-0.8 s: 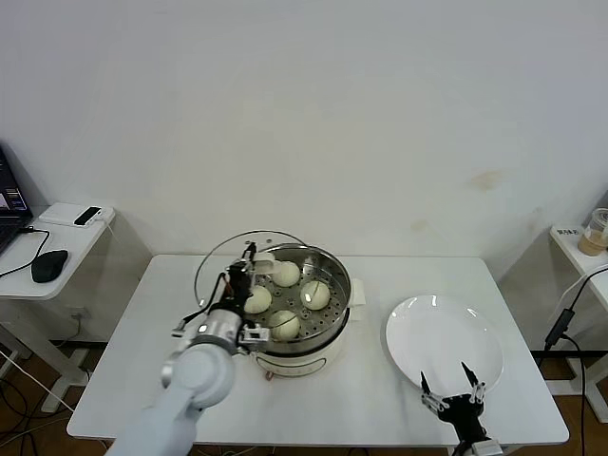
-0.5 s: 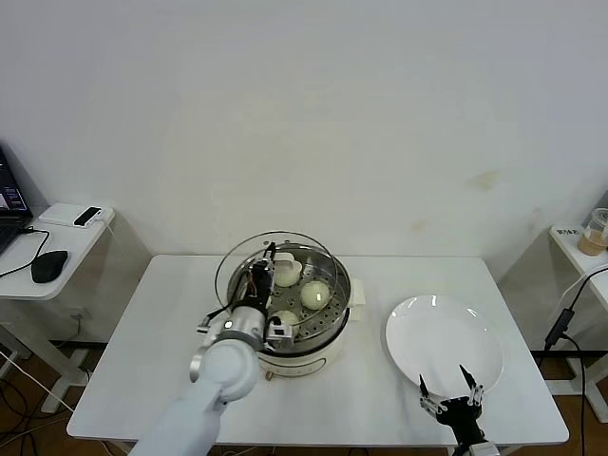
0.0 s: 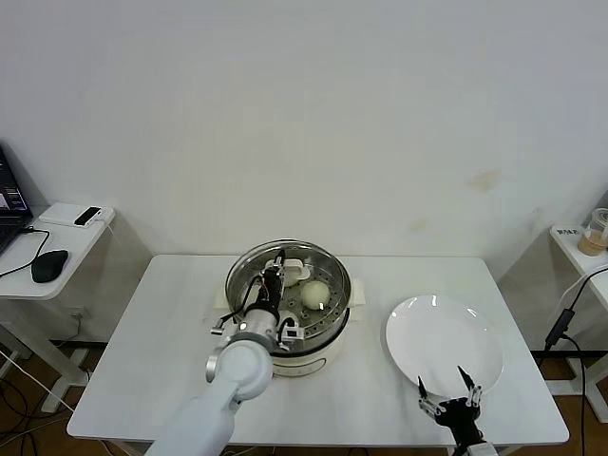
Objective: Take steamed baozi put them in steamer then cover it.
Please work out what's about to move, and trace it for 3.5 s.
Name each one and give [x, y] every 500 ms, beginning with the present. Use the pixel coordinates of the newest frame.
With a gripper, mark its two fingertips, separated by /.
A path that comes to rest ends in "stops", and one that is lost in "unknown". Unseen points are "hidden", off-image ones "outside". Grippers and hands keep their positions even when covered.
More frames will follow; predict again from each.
robot's left gripper: [284, 253]/[284, 255] [287, 257]/[288, 259] [289, 258]/[289, 261] [287, 256]/[288, 267] [278, 251]/[284, 279] [248, 282]/[276, 311] [182, 332]/[229, 341] [155, 372]/[200, 369]
robot's right gripper: [460, 367]/[422, 375] [456, 367]/[418, 375] [453, 367]/[415, 376] [450, 368]/[413, 377] [450, 371]/[412, 380] [450, 373]/[413, 382] [442, 370]/[405, 380] [444, 364]/[405, 372]

